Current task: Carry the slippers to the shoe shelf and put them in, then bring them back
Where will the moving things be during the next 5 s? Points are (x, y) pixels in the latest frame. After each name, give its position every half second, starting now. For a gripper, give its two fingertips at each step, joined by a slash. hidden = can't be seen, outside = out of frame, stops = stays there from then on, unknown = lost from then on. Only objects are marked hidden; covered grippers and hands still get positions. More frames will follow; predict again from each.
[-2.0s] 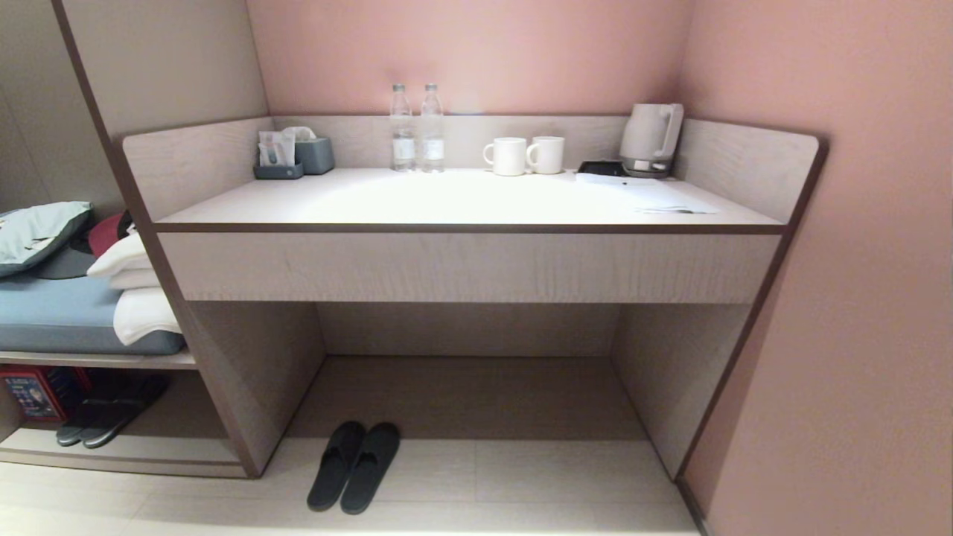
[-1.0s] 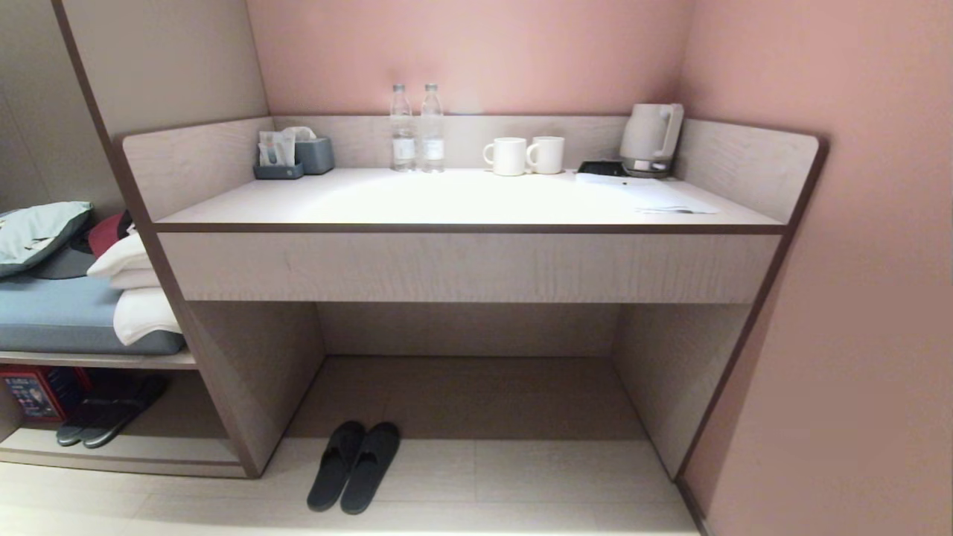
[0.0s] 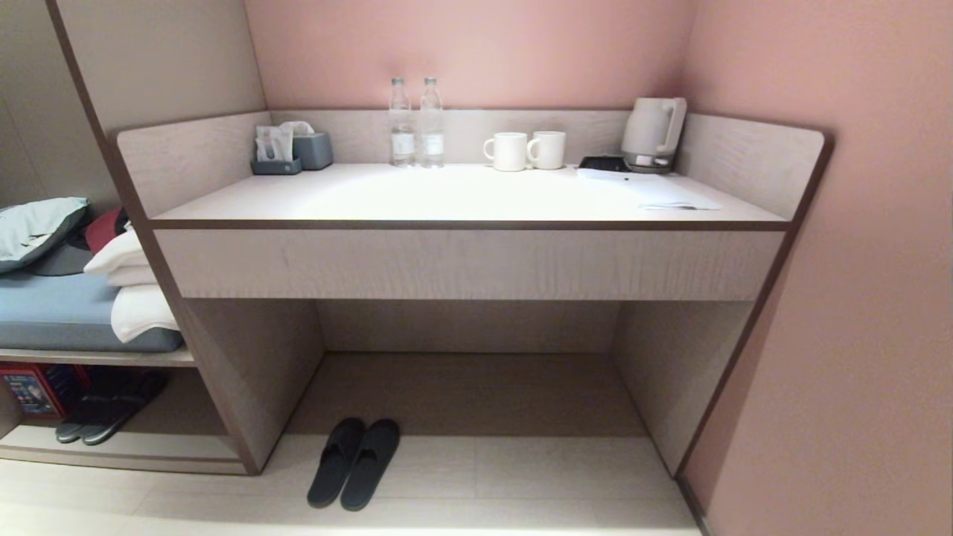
dark grey slipper: (335, 462) (334, 438) (332, 413) (329, 388) (323, 365) (319, 342) (311, 319) (302, 296) (290, 271) (272, 244) (249, 215)
dark grey slipper: (371, 463) (369, 439) (368, 415) (366, 391) (362, 367) (358, 344) (353, 322) (347, 299) (339, 274) (326, 247) (310, 218)

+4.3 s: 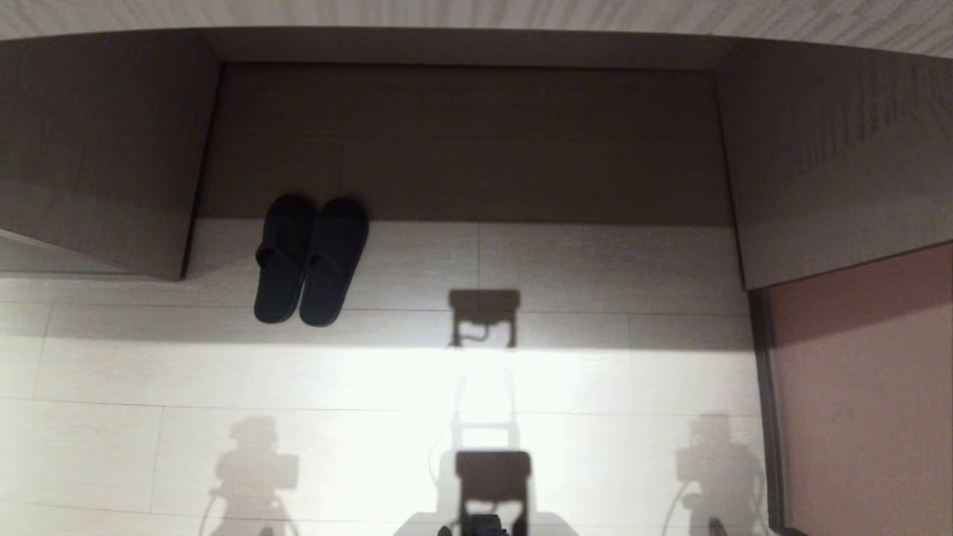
dark grey slipper: (283, 258) (260, 229) (236, 200) (212, 170) (178, 139) stops
dark grey slipper: (334, 261) (317, 232) (301, 203) (284, 173) (260, 142) stops
robot's left gripper: outside outside outside outside outside outside outside outside outside (46, 477)/(51, 477) (109, 432)/(113, 432)

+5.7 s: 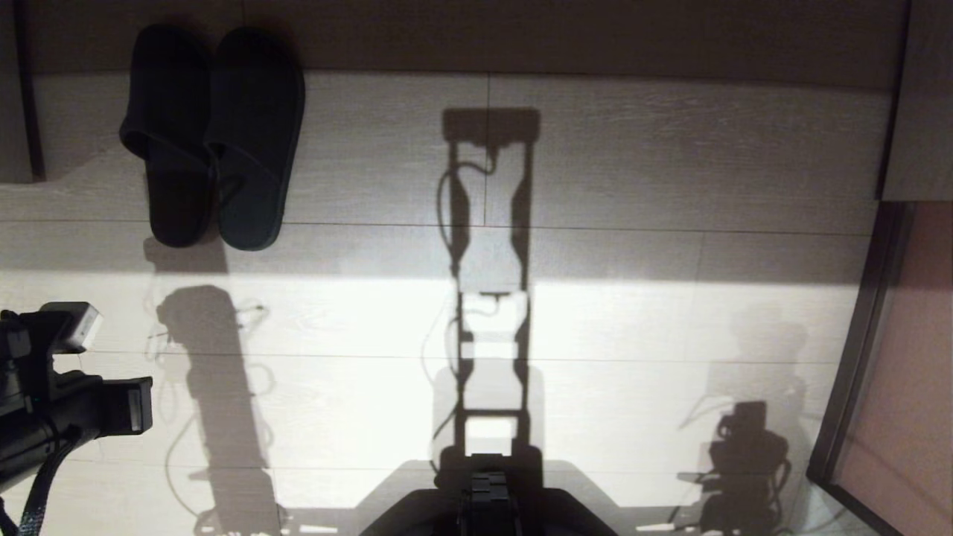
robot's left gripper: (141, 378)/(145, 378) (141, 335)/(144, 335) (142, 300)/(145, 300) (112, 286)/(114, 285) (128, 288)/(130, 288) (131, 287)/(173, 279) (134, 279)/(192, 267) (161, 272)/(220, 257) (164, 252)/(224, 233) (161, 225)/(222, 204) (161, 208)/(222, 188)

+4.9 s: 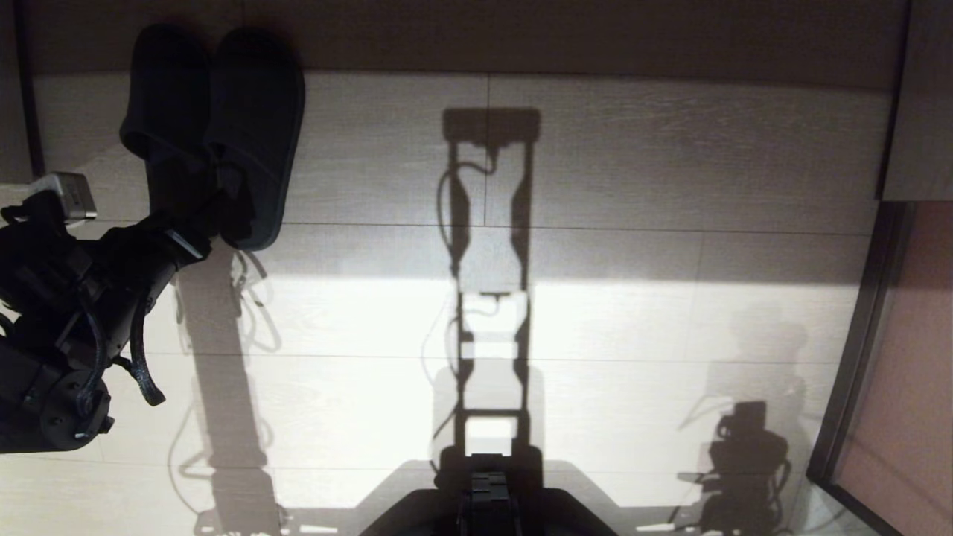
dark grey slipper: (173, 134) (173, 134) (171, 131) (169, 125) (168, 121) (168, 121) (170, 119) (173, 115) (176, 110) (150, 97) (124, 83)
dark grey slipper: (255, 137) (255, 137) (255, 137) (254, 135) (253, 134) (253, 134) (254, 133) (257, 131) (259, 130) (232, 109) (205, 89)
robot's left gripper: (157, 211)/(219, 191) (176, 202)/(235, 184) (182, 188)/(241, 172) (174, 170)/(235, 153) (165, 150)/(228, 132) (172, 149)/(234, 132) (175, 140)/(237, 124) (184, 134)/(246, 120) (194, 125)/(223, 117) (185, 112)/(187, 111) (157, 89)/(160, 88)

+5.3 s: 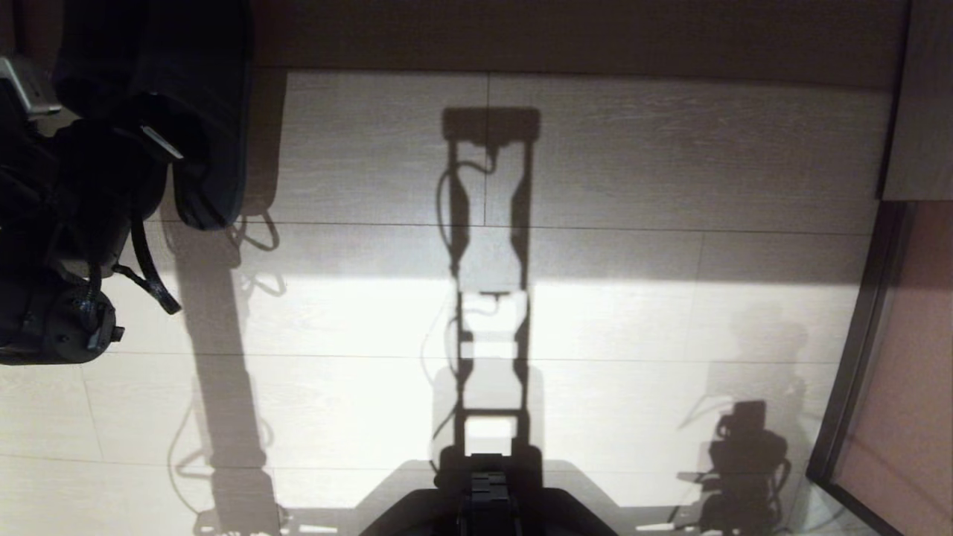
dark grey slipper: (107, 77) hidden hidden hidden hidden hidden hidden (6, 484) (14, 488) (28, 496) (32, 499)
dark grey slipper: (197, 83) (141, 113) (85, 143) (45, 224) (22, 333) (33, 412) (65, 453) (98, 494) (126, 517) (150, 523) (157, 526)
robot's left gripper: (143, 82)/(146, 81) (96, 79)/(100, 78) (3, 103)/(8, 103) outside outside outside outside outside outside outside outside

